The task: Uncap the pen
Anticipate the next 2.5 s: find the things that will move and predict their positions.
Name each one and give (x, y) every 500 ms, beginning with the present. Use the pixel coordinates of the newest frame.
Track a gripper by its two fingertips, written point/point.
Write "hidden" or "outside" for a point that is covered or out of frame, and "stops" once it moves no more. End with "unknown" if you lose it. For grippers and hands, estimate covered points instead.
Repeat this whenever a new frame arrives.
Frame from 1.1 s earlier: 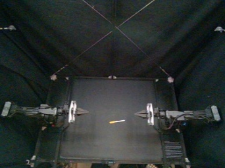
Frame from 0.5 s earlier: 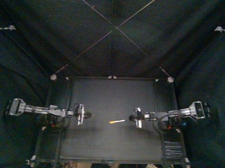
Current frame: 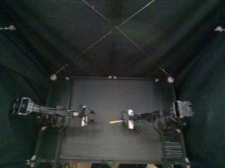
white pen with orange cap: (117, 122) (117, 121) (115, 119) (113, 116) stops
robot's left gripper: (94, 113)/(93, 121) (98, 113)/(98, 121) (103, 112)/(103, 120) (105, 111)/(105, 119) (106, 112)/(107, 116) (104, 111)/(104, 114)
robot's right gripper: (122, 124)/(122, 117) (122, 123)/(122, 118) (119, 118)/(119, 116) (118, 117)/(118, 115) (118, 117)/(118, 115) (120, 115)/(120, 113)

